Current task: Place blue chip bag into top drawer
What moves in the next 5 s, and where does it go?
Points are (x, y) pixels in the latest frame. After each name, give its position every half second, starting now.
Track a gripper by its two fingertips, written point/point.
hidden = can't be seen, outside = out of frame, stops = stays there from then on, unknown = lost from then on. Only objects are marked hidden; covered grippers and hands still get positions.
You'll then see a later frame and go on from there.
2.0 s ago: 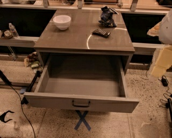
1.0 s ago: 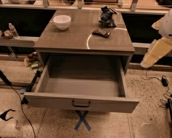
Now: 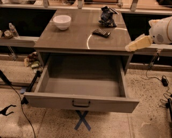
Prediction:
blue chip bag: (108, 17) (108, 17) (108, 17) (108, 17) (108, 17) (108, 17) (108, 17) (108, 17) (108, 17) (107, 16) (104, 16)
robot gripper with yellow fingers: (126, 49)/(149, 22) (125, 43)/(151, 17) (121, 40)/(149, 17) (117, 33)/(144, 16) (112, 29)/(138, 15) (105, 25)/(129, 14) (101, 23)/(123, 13) (99, 23)/(120, 13) (97, 21)/(116, 13) (97, 19)/(112, 13) (99, 17)/(107, 13)

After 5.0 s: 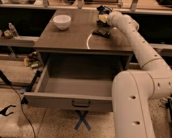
blue chip bag: (104, 16) (104, 15) (106, 15) (108, 15) (111, 15) (108, 17) (105, 18) (99, 22) (95, 31) (90, 43) (87, 56)
robot gripper with yellow fingers: (99, 17)/(107, 13) (101, 16)/(104, 13) (104, 16)/(106, 14) (107, 16)/(110, 14) (111, 16)/(113, 15) (108, 18)/(110, 16) (106, 20)/(108, 18) (101, 22)/(103, 20) (97, 32)/(99, 29) (93, 44)/(95, 41) (89, 57)/(91, 53)

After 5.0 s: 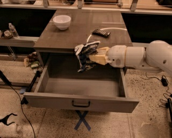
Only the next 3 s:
blue chip bag: (87, 56) (83, 66) (83, 65) (87, 65) (98, 71) stops
robot gripper with yellow fingers: (89, 57)/(91, 53) (86, 67)/(87, 63) (81, 72)/(88, 61) (77, 74)/(91, 54) (79, 71)/(99, 45) (89, 48)/(100, 34) (98, 25)/(101, 23)

